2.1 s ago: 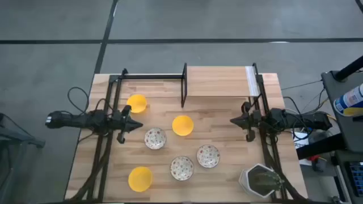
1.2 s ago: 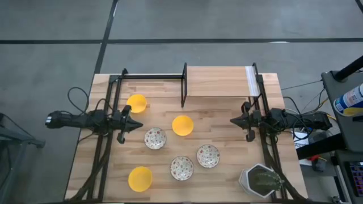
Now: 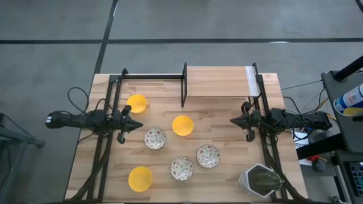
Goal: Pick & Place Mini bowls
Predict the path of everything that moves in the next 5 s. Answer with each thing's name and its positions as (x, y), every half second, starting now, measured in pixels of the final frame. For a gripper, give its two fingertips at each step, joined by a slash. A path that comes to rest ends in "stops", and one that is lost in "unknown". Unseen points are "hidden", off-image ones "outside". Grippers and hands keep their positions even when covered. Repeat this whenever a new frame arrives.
white floral patterned bowl: (208, 156) (208, 156) (208, 156) (208, 156) (208, 156) (208, 156) (208, 156) (208, 156) (208, 156) (205, 155) (201, 134)
robot's right gripper: (230, 121)/(230, 121) (232, 116)/(232, 116) (226, 115)/(226, 115) (219, 123)/(219, 123) (210, 137)/(212, 135) (207, 147)/(209, 143) (204, 147)/(206, 142) (209, 147)/(210, 142) (210, 149)/(211, 146) (207, 146)/(208, 146) (205, 126)/(205, 126)

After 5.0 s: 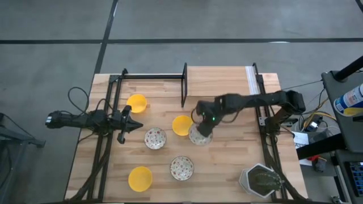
white floral patterned bowl: (201, 134) (210, 103) (222, 87) (231, 80) (239, 74) (241, 77) stops
robot's right gripper: (205, 126)/(205, 126) (214, 98)/(214, 98) (238, 83)/(238, 83) (246, 77)/(246, 77) (246, 78)/(247, 78) (251, 81)/(251, 82) (249, 88)/(249, 88) (250, 86)/(251, 87) (250, 85)/(251, 87) (246, 81)/(250, 85) (244, 84)/(248, 88)

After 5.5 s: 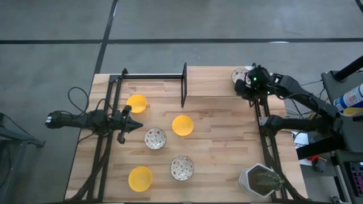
white floral patterned bowl: (182, 168) (182, 168) (182, 168) (182, 168) (182, 168) (182, 168) (182, 169) (181, 165) (180, 159) (183, 145) (191, 115)
robot's right gripper: (236, 95)/(240, 97) (212, 109)/(216, 110) (186, 131)/(188, 130) (188, 155)/(192, 153) (184, 160)/(188, 155) (185, 160)/(188, 155) (185, 160)/(186, 157) (185, 158)/(185, 158) (183, 154)/(183, 154) (187, 135)/(187, 135) (196, 111)/(196, 110)

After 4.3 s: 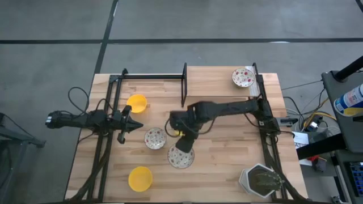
white floral patterned bowl: (181, 155) (185, 130) (199, 91) (218, 66) (234, 64) (242, 73) (243, 75) stops
robot's right gripper: (185, 146)/(185, 146) (191, 121)/(191, 121) (206, 88)/(206, 88) (229, 61)/(229, 61) (242, 65)/(243, 65) (254, 76)/(254, 76) (252, 76)/(253, 76) (252, 76)/(252, 76) (251, 79)/(254, 80) (252, 80)/(257, 80) (255, 74)/(259, 75)

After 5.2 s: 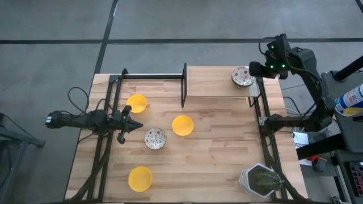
robot's left gripper: (143, 126)/(143, 126) (142, 123)/(142, 123) (140, 119)/(140, 119) (140, 118)/(140, 118) (140, 116)/(140, 116) (142, 118)/(142, 118) (141, 120)/(142, 120) (144, 122)/(146, 123) (146, 125)/(150, 127) (147, 129)/(150, 131) (148, 131)/(150, 133)
robot's right gripper: (254, 75)/(258, 75) (244, 77)/(244, 77) (226, 94)/(226, 94) (220, 107)/(220, 107) (227, 113)/(227, 113) (232, 118)/(232, 118) (232, 121)/(232, 121) (229, 124)/(229, 124) stops

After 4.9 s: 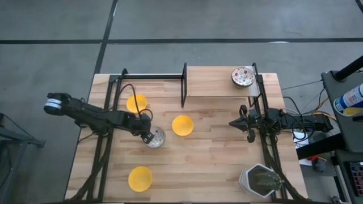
white floral patterned bowl: (154, 137) (157, 137) (166, 132) (175, 126) (184, 128) (186, 129) (188, 129) (189, 129) (190, 129) (193, 134) (205, 130)
robot's left gripper: (147, 131)/(149, 133) (152, 131)/(152, 131) (162, 124)/(162, 124) (171, 117)/(171, 117) (180, 120)/(180, 120) (185, 121)/(185, 121) (185, 120)/(185, 120) (184, 120)/(184, 120) (185, 119)/(185, 120) (190, 113)/(192, 118) (189, 102)/(191, 108)
robot's right gripper: (229, 124)/(229, 124) (229, 124)/(229, 124) (229, 121)/(229, 121) (231, 105)/(231, 105) (231, 107)/(231, 107) (224, 121)/(224, 121) (208, 126)/(210, 127) (196, 129)/(198, 128) (197, 131)/(197, 131) (198, 133)/(198, 133) (210, 139)/(210, 139)

